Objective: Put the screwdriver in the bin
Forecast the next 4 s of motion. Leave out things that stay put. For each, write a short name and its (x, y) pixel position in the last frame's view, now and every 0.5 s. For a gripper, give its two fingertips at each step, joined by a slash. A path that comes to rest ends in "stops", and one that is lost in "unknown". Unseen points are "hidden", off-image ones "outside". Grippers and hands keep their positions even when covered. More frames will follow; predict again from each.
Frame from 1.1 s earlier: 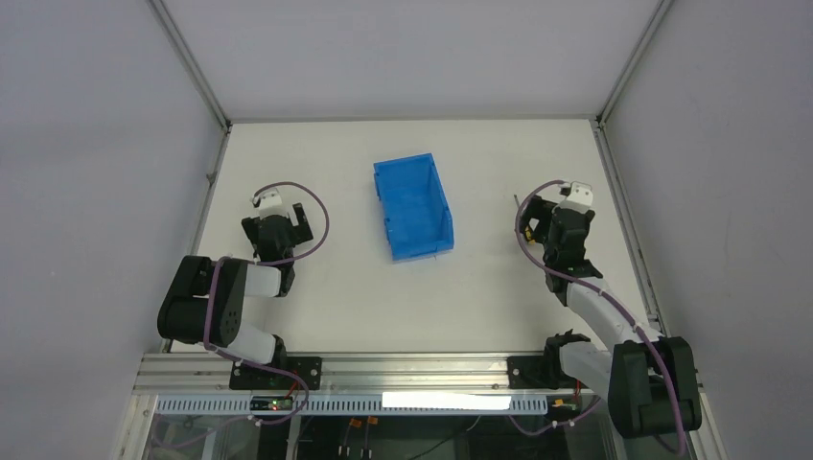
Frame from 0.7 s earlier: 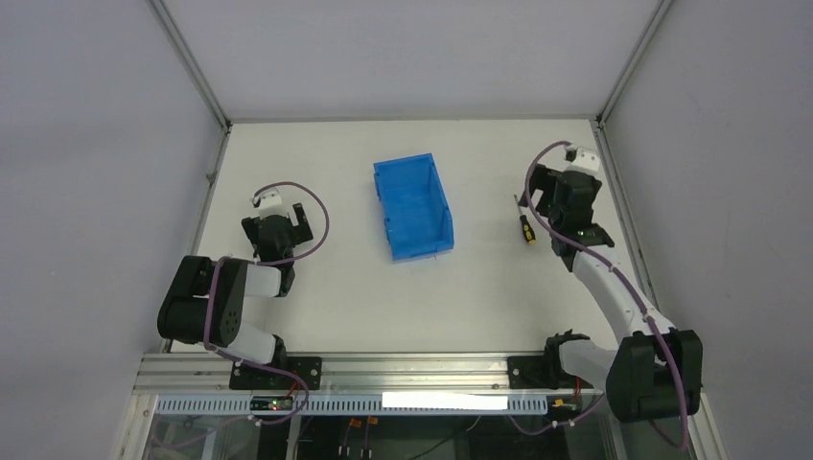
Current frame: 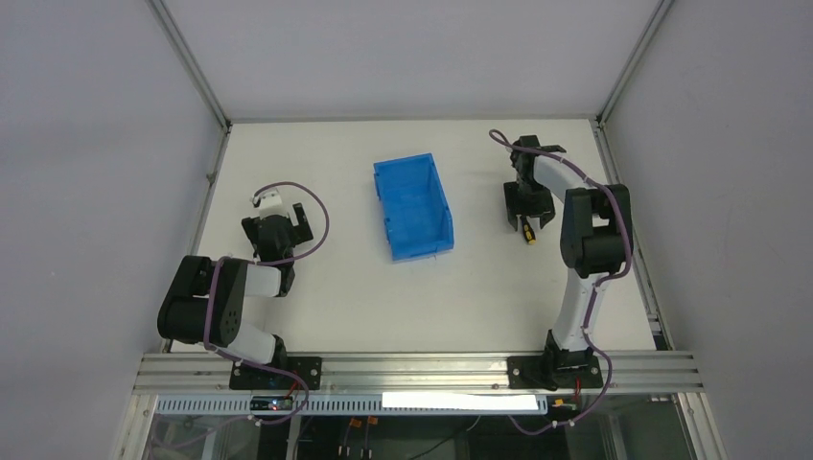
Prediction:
yellow and black screwdriver: (525, 220) (527, 209) (502, 179) (443, 159) (414, 200) (415, 219) stops
right gripper: (516, 230)/(541, 226) (525, 218)/(536, 217) (500, 190)/(511, 188) (441, 170)/(452, 167) (413, 210)/(423, 206) (412, 225)/(426, 221) (401, 204)/(435, 196) (438, 208)/(483, 206) (493, 230)/(543, 239)

